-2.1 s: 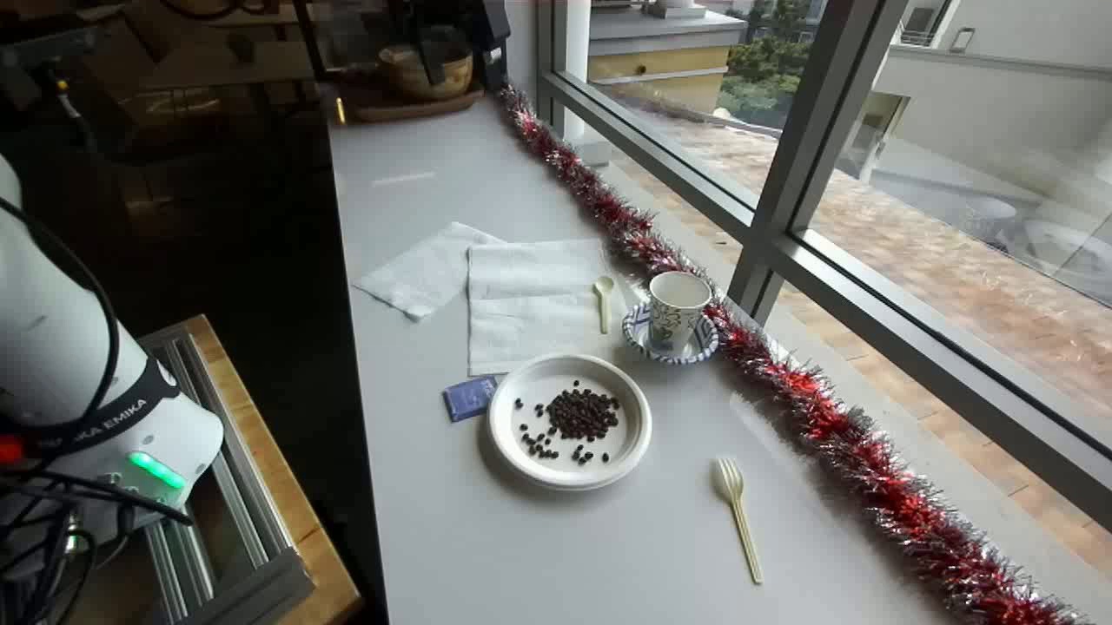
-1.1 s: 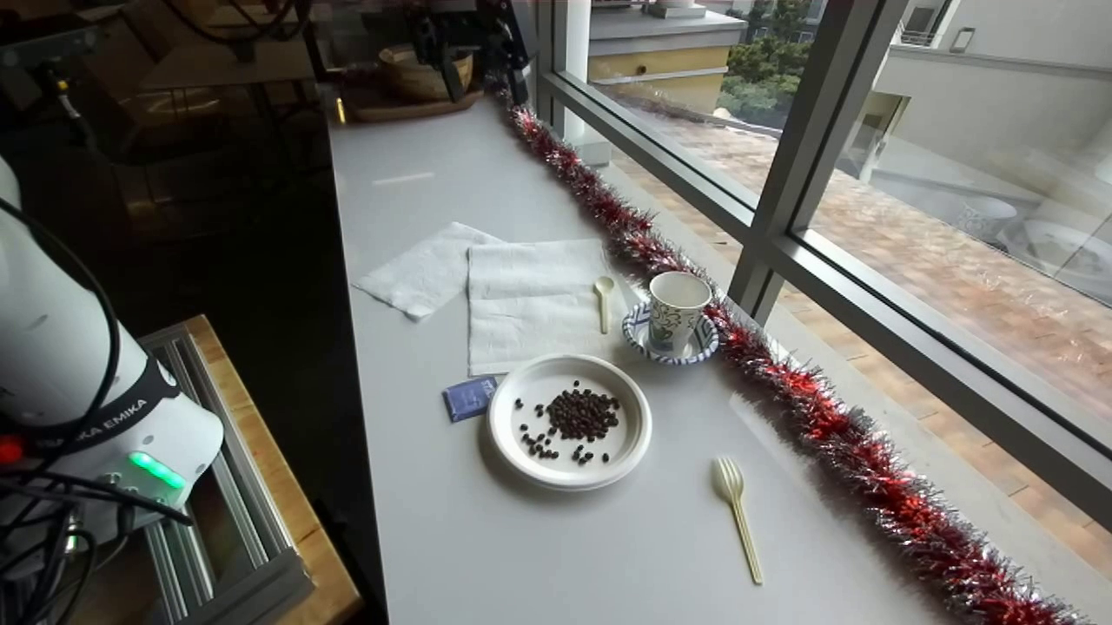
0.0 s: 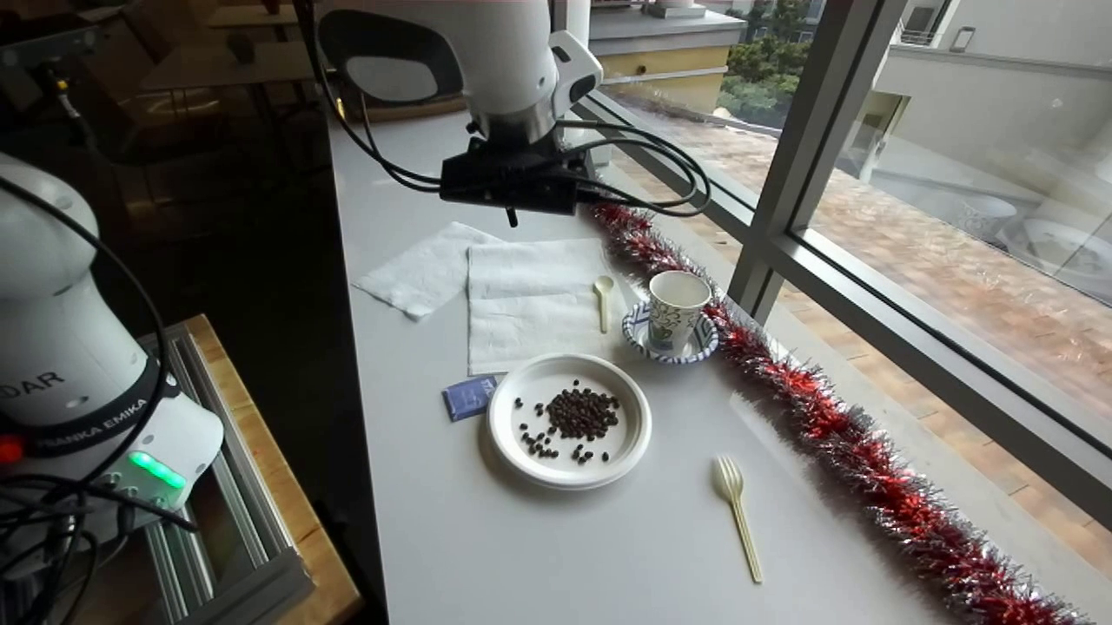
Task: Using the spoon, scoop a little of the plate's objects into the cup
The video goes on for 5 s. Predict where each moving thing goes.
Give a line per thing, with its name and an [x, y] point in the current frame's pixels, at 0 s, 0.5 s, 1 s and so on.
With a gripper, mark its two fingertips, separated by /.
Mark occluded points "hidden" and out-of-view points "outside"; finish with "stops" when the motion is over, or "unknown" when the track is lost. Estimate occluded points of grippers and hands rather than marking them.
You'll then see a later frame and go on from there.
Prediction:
gripper: [569, 202]/[508, 195] [570, 203]/[508, 196] [584, 238]/[523, 229] [587, 259]/[530, 251] [608, 296]/[554, 290] [612, 295]/[557, 290] [617, 303]/[564, 297] [620, 311]/[569, 304] stops

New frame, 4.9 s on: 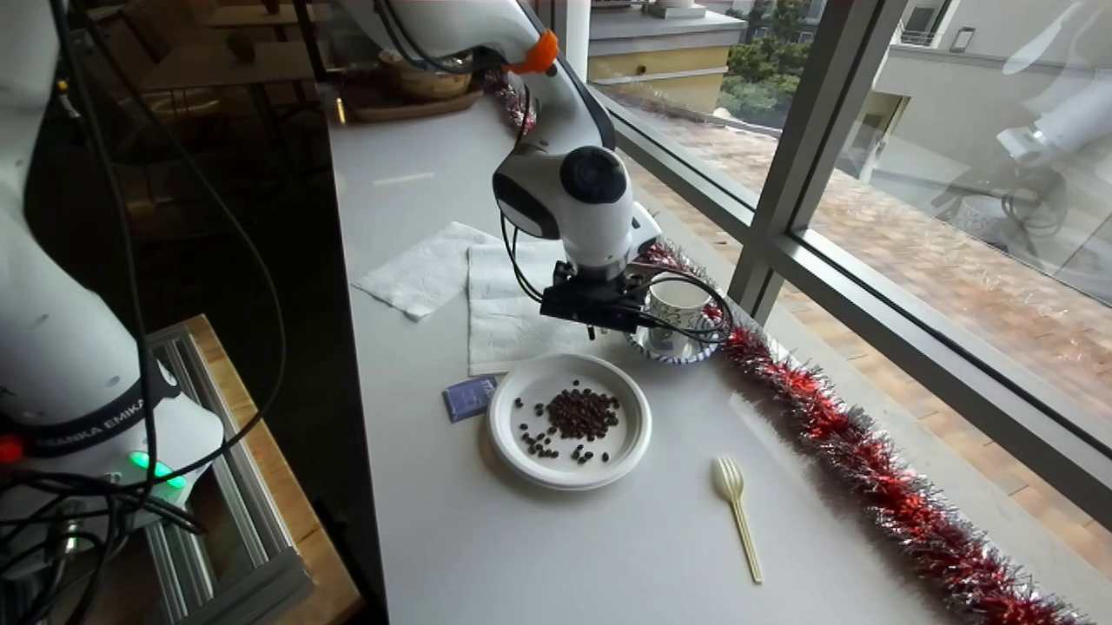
cream plastic spoon: [605, 302] hidden hidden hidden hidden hidden hidden [492, 340] hidden hidden hidden
gripper: [623, 306]/[575, 297] [618, 306]/[578, 298] [615, 304]/[585, 299] [604, 303]/[597, 302] [593, 295]/[586, 293] [546, 295]/[538, 293] [508, 311]/[500, 307] [492, 329]/[485, 321] [496, 375]/[491, 366] [501, 390]/[497, 381] [502, 395]/[499, 386]

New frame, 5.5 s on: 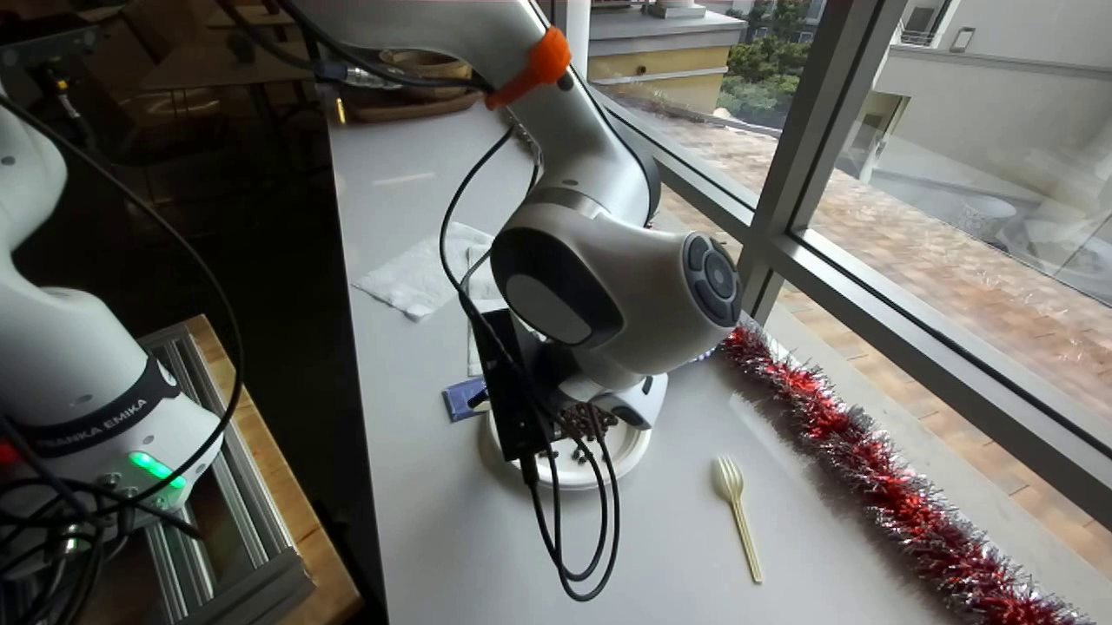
cream plastic spoon: hidden hidden hidden hidden hidden hidden hidden [603, 429] [622, 429] [651, 429] [671, 429]
white paper plate with coffee beans: [570, 422] [571, 422] [580, 423] [593, 424] [605, 425] [615, 429] [632, 434] [647, 437] [665, 436] [690, 433] [712, 430]
gripper: [511, 408]/[508, 399] [521, 415]/[519, 406] [530, 419]/[528, 409] [542, 421]/[539, 412] [554, 422]/[551, 413] [563, 424]/[560, 415] [583, 434]/[580, 425] [601, 439]/[597, 430] [623, 441]/[619, 432] [653, 439]/[648, 430] [685, 438]/[680, 430]

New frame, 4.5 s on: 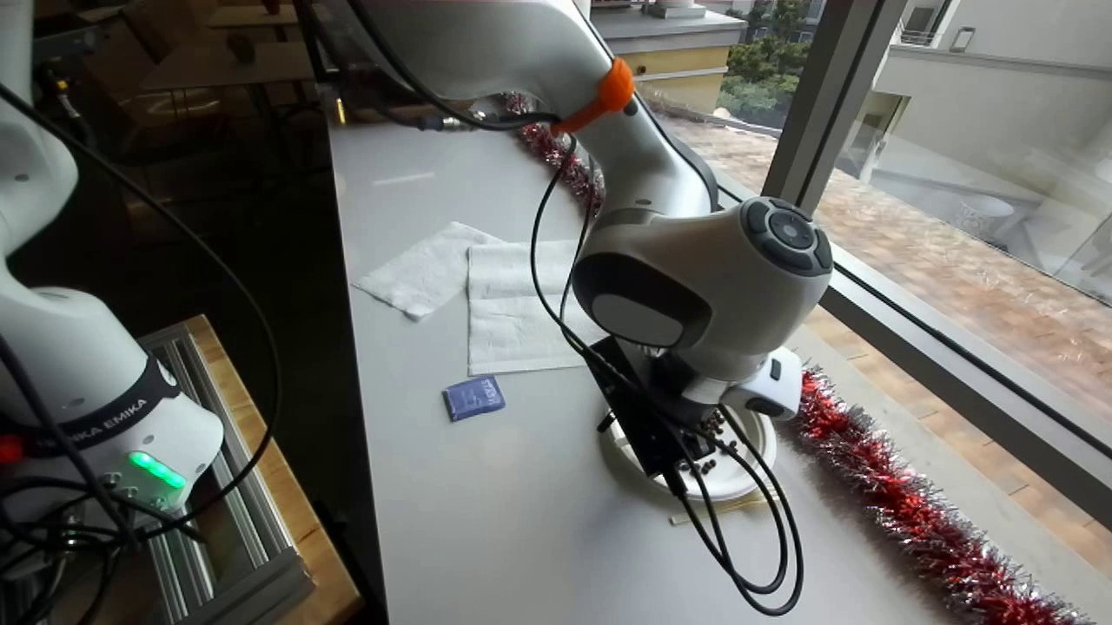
cream plastic spoon: [653, 429] [671, 429] hidden hidden hidden hidden [717, 413] [708, 417] [688, 398] [669, 346] [665, 292]
white paper plate with coffee beans: [692, 432] [713, 430] [726, 429] stops
gripper: [655, 438]/[650, 430] [687, 438]/[681, 430] [707, 435]/[702, 428] [726, 434]/[719, 426] [736, 428]/[730, 421] [723, 422]/[717, 416] [705, 416]/[699, 409] [704, 426]/[699, 418] [690, 405]/[685, 397] [659, 356]/[653, 350] [671, 282]/[663, 277]

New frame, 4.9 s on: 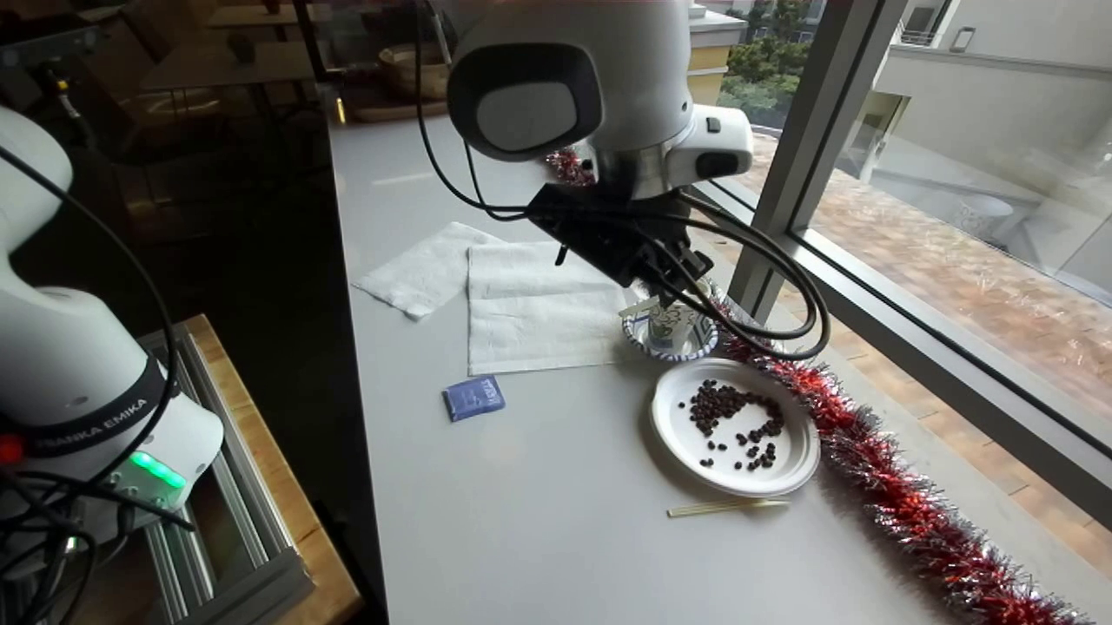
cream plastic spoon: [664, 306] [670, 253] [676, 266] [676, 276] [665, 273] [660, 275] [657, 277] [647, 260] [606, 264] [572, 288] [563, 299]
gripper: [667, 302]/[660, 297] [669, 252]/[662, 247] [666, 272]/[659, 265] [662, 277]/[657, 270] [659, 259]/[655, 251] [659, 255]/[657, 246] [660, 253]/[658, 245] [639, 246]/[635, 238] [583, 255]/[577, 251] [569, 287]/[562, 285] [582, 286]/[551, 283]

